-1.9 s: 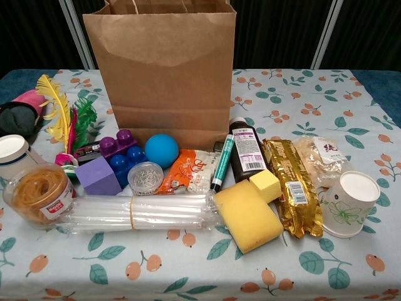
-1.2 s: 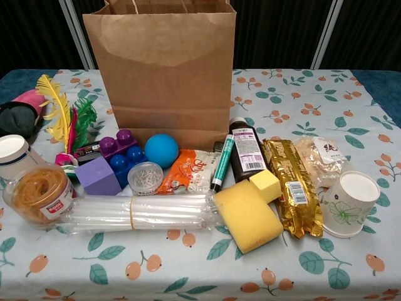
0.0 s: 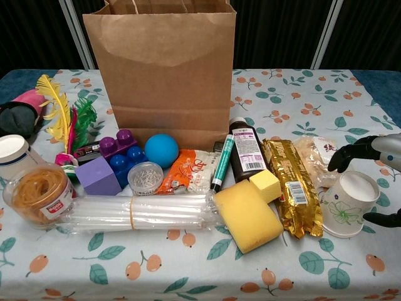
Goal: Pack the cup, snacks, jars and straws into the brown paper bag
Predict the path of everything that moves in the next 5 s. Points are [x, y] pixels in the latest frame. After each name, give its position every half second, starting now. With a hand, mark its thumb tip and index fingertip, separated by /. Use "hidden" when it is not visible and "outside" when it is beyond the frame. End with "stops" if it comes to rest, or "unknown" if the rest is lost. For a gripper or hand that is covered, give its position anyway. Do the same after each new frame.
paper cup with green clover print: [349, 204] [347, 198] [343, 46] hidden hidden hidden hidden hidden hidden hidden hidden
clear snack packet: [325, 162] [325, 162] [325, 162] [325, 162] [325, 162] [325, 162] [325, 162] [325, 163] [325, 163] [326, 136] [327, 23]
right robot hand: [364, 217]/[340, 171] [361, 207]/[337, 171] [358, 55]/[341, 16] outside outside outside [345, 169]/[326, 107] [339, 177]/[318, 116] [329, 183]/[314, 130] [335, 149]/[315, 108] [330, 31]/[310, 0]

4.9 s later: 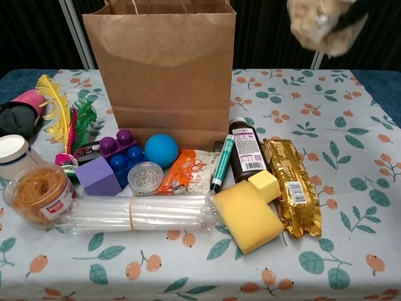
clear snack packet: [327, 23] hidden hidden hidden hidden hidden [175, 4] hidden hidden hidden hidden
right robot hand: [330, 31]/[310, 0] outside outside outside outside [207, 4]/[180, 0] [200, 13]/[172, 0] outside outside outside outside

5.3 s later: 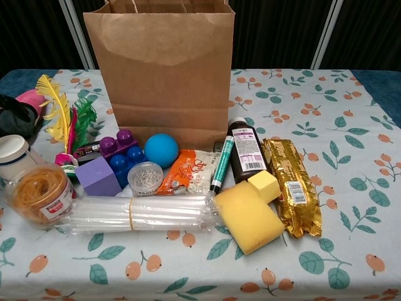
white cup with blue stripe: [19, 161] [19, 161] [19, 160] [18, 139] [3, 56] hidden hidden hidden [155, 8] hidden hidden
left robot hand: [0, 166]/[29, 120] [1, 173]/[30, 130] [7, 171]/[34, 139] [9, 161]/[31, 134] outside outside outside outside outside outside outside

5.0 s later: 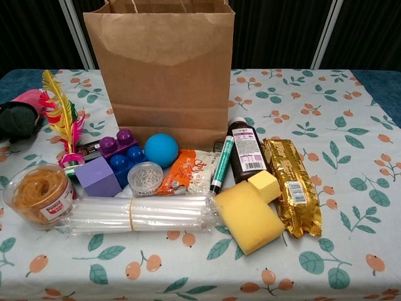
jar of rubber bands: [39, 196] [39, 196] [39, 196] [39, 196] [39, 196] [37, 194] [34, 173] [20, 96] [11, 19] hidden hidden
colourful feather shuttlecock: [64, 124] [64, 124] [64, 124] [64, 124] [64, 124] [65, 124] [69, 126] [74, 135] [64, 134] stops
left robot hand: outside [0, 182]/[15, 124] [9, 208]/[45, 149] [15, 224]/[67, 166] [19, 222]/[69, 170] [23, 218]/[69, 170] [20, 195]/[62, 147] [5, 138]/[43, 88] outside outside outside

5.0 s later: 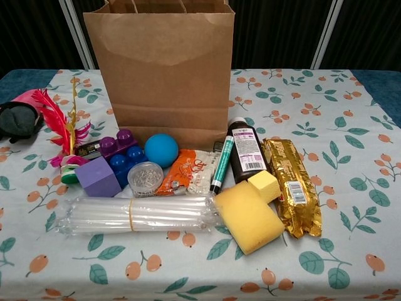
jar of rubber bands: hidden hidden [187, 4] [184, 3] [176, 2] hidden hidden hidden hidden hidden hidden
left robot hand: outside outside [175, 14]/[204, 0] [172, 10]/[200, 0] [170, 6]/[197, 0] [168, 2]/[197, 0] outside outside outside outside outside
right robot hand: outside outside outside outside outside outside outside outside outside [294, 182]/[259, 126] [199, 235]/[167, 184]

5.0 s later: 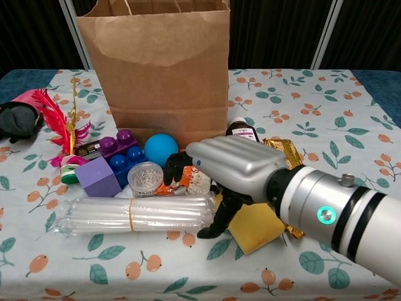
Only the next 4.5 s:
bundle of wrapped straws: [138, 214] [138, 214] [131, 183] [115, 97] hidden hidden [155, 2] [184, 6] [203, 9] [202, 10]
yellow sponge: [249, 218] [249, 218] [244, 214] [232, 206] stops
right robot hand: [199, 235]/[167, 184] [170, 238]/[145, 193] [167, 192]/[153, 161] [162, 102]/[150, 66] outside outside outside outside outside outside

